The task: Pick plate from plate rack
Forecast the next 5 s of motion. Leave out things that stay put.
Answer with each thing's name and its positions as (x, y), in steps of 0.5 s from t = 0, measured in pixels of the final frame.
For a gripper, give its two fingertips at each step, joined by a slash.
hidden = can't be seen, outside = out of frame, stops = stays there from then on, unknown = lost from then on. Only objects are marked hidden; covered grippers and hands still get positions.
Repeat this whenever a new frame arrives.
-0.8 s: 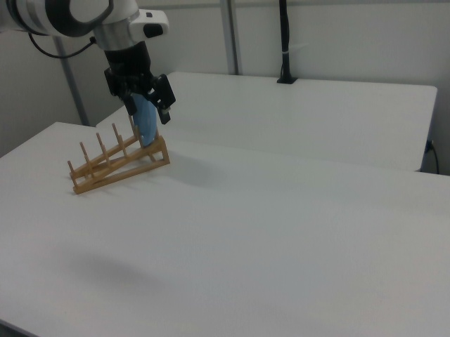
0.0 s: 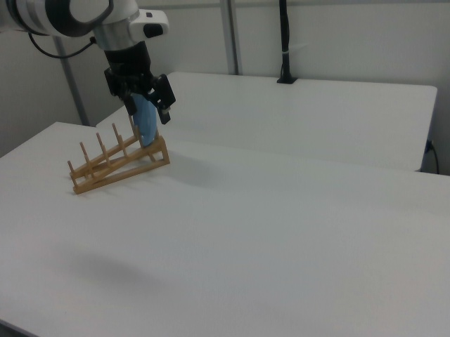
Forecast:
blue plate: (144, 114) (144, 114) (144, 114) (144, 114) (144, 114) (144, 114) (144, 114) (144, 114) (144, 114) (142, 106) (140, 98)
gripper: (166, 122)/(136, 114) (166, 122)/(136, 114) (174, 113)/(137, 114) (184, 91)/(152, 92) (167, 78)/(140, 75) (158, 90)/(136, 87) (162, 98)/(142, 95) (163, 102)/(144, 100) (157, 104)/(147, 103) (152, 104)/(151, 103) (151, 99)/(150, 99)

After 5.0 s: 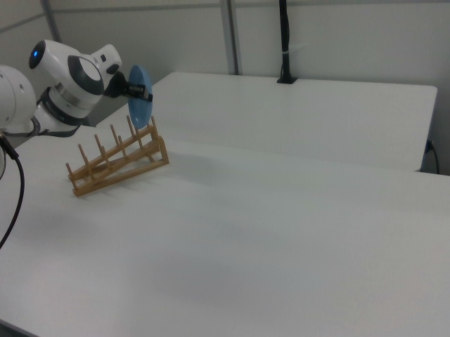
blue plate: (140, 98) (134, 67) (131, 88) (130, 119) (132, 167) (142, 208) (167, 237) (179, 250) stops
gripper: (151, 98)/(150, 98) (145, 70)/(144, 70) (150, 76)/(149, 76) (145, 112)/(143, 112) (158, 151)/(155, 151) (184, 210)/(181, 209) (207, 244)/(204, 243) (219, 262)/(217, 261) (237, 249)/(212, 240) (199, 178)/(171, 163) (144, 142)/(119, 128)

